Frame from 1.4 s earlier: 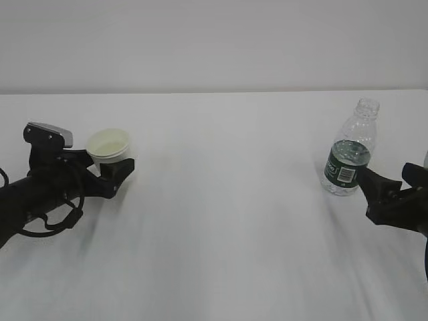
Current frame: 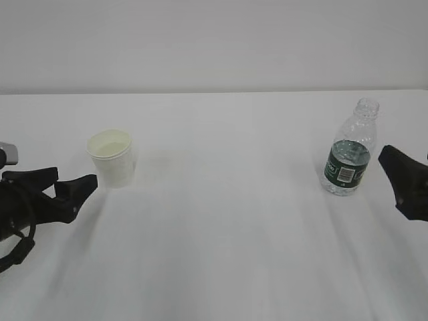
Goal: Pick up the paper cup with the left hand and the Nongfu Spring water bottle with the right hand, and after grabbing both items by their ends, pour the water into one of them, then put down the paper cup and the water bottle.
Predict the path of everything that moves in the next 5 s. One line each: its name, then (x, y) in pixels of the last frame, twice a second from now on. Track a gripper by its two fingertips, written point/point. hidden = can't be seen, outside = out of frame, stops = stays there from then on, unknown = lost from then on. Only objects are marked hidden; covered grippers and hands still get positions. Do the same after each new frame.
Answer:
robot's left gripper: (63, 172)/(95, 178) (50, 157)/(81, 160) (29, 113)/(62, 116) outside/(20, 56) outside outside stops
robot's right gripper: (382, 155)/(424, 152) (411, 129)/outside (409, 69)/outside (396, 7)/outside outside outside stops

